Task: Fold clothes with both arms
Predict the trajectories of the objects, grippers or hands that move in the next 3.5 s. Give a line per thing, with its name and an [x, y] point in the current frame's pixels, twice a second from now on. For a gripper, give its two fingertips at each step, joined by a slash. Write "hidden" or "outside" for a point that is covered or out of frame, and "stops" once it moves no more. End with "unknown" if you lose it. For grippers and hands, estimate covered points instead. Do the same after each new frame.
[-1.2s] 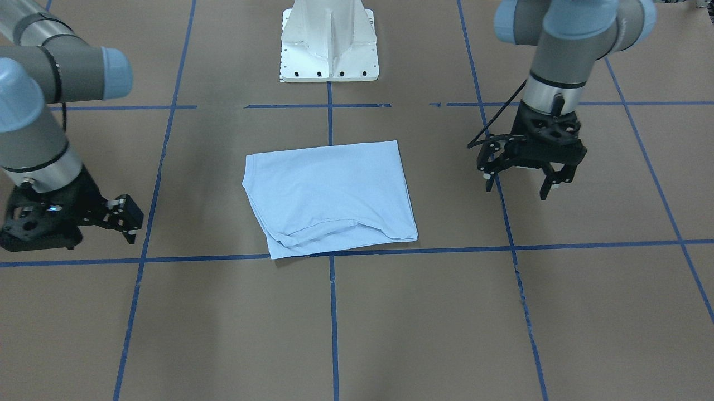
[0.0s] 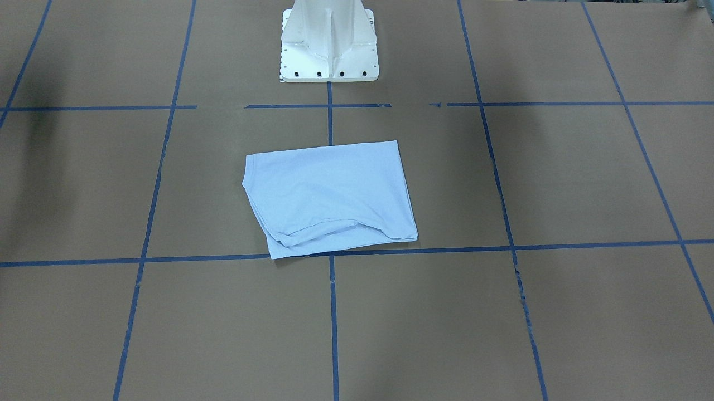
robot's left gripper: outside outside stops

